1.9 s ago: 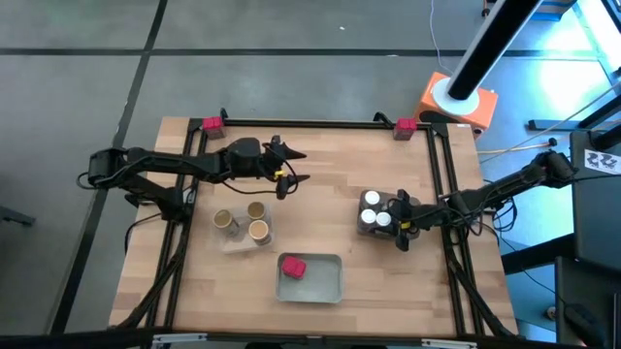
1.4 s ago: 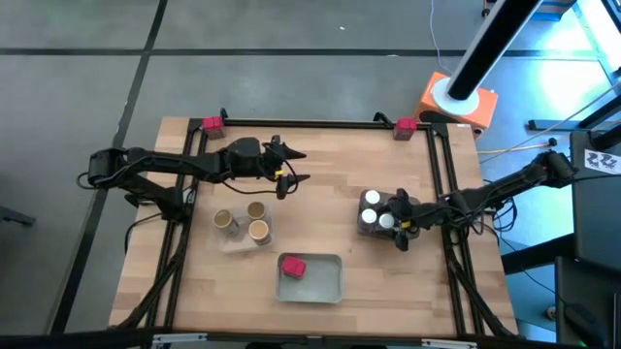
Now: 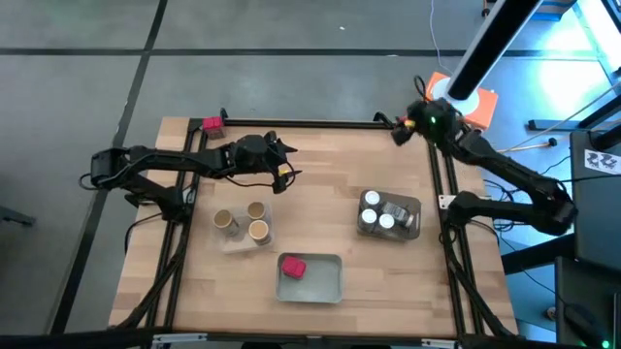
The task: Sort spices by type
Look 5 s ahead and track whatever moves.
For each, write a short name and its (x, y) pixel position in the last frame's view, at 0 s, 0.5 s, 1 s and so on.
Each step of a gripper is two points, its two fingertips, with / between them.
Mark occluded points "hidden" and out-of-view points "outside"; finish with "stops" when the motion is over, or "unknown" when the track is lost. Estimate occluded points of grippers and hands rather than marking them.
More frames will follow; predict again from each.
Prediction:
red-lidded spice tin: (405, 129) (405, 129) (404, 129) (404, 129) hidden hidden hidden hidden (337, 188) (318, 227) (319, 251)
robot's left gripper: (298, 152)/(302, 171) (298, 152)/(302, 171) (297, 154)/(301, 173) (297, 154)/(301, 173) (296, 155)/(300, 173) (296, 155)/(300, 173) (297, 156)/(300, 174) (299, 167)/(302, 186) (294, 182)/(295, 202) (277, 189)/(278, 209) (276, 192)/(277, 212)
robot's right gripper: (396, 116)/(413, 105) (397, 121)/(414, 113) (396, 125)/(412, 116) (403, 133)/(413, 117) (402, 134)/(409, 117) (402, 139)/(407, 126) (390, 138)/(395, 127) (363, 156)/(366, 143) (342, 191)/(344, 177) (323, 231)/(323, 216) (326, 268)/(325, 253)

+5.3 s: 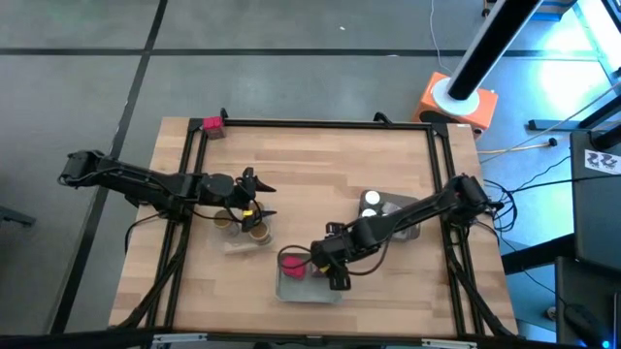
red-lidded spice tin: (213, 127) (213, 127) (213, 127) (213, 127) (213, 127) (213, 127) (213, 127) (214, 127) (218, 129) (227, 134) (234, 139)
robot's left gripper: (276, 192)/(277, 212) (276, 192)/(277, 212) (276, 193)/(277, 212) (276, 192)/(277, 212) (276, 185)/(278, 204) (262, 143)/(273, 159) (221, 114)/(238, 120) (213, 119)/(229, 124) (216, 124)/(230, 130) (227, 128)/(241, 135) (235, 127)/(247, 136)
robot's right gripper: (327, 271)/(327, 257) (326, 269)/(326, 255) (325, 268)/(325, 251) (327, 257)/(325, 238) (325, 219)/(322, 202) (325, 193)/(323, 178) (312, 176)/(310, 161) stops

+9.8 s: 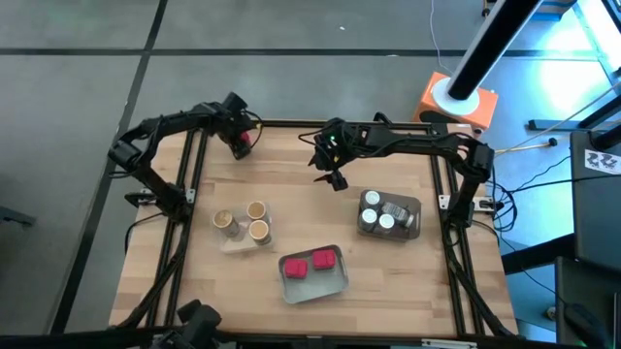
red-lidded spice tin: (242, 141) (251, 144) (274, 184) (297, 224) (310, 248) hidden hidden hidden (319, 277) stops
robot's left gripper: (238, 139)/(242, 147) (247, 140)/(251, 149) (269, 164)/(272, 175) (294, 206)/(295, 219) (318, 253)/(317, 268) (324, 270)/(324, 284) (322, 268)/(322, 281) (324, 267)/(325, 284) (324, 263)/(324, 282) (312, 231)/(311, 250) (291, 187)/(293, 204)
robot's right gripper: (314, 180)/(309, 165) (338, 178)/(334, 162) (355, 172)/(354, 158) (363, 176)/(365, 162) (361, 175)/(364, 161) (363, 176)/(366, 163) (361, 181)/(364, 168) (361, 181)/(364, 167) (360, 181)/(363, 167) (357, 176)/(360, 162) (356, 169)/(357, 155)

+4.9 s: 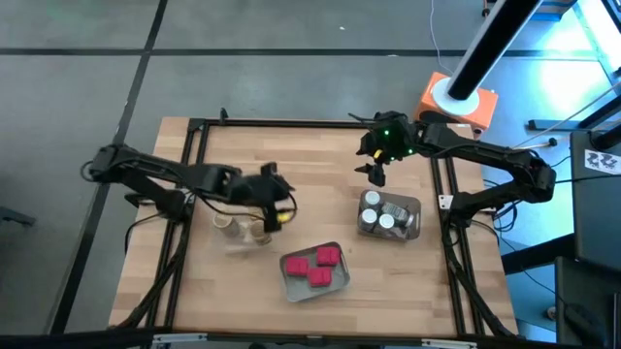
robot's left gripper: (296, 194)/(297, 211) (273, 172)/(276, 188) (262, 175)/(264, 183) (257, 181)/(257, 183) (252, 185)/(252, 185) stops
robot's right gripper: (355, 170)/(356, 155) (364, 160)/(365, 152) (381, 167)/(381, 167) (388, 176)/(388, 176) (386, 183)/(387, 183) (388, 205)/(388, 205) (392, 207)/(392, 206) stops

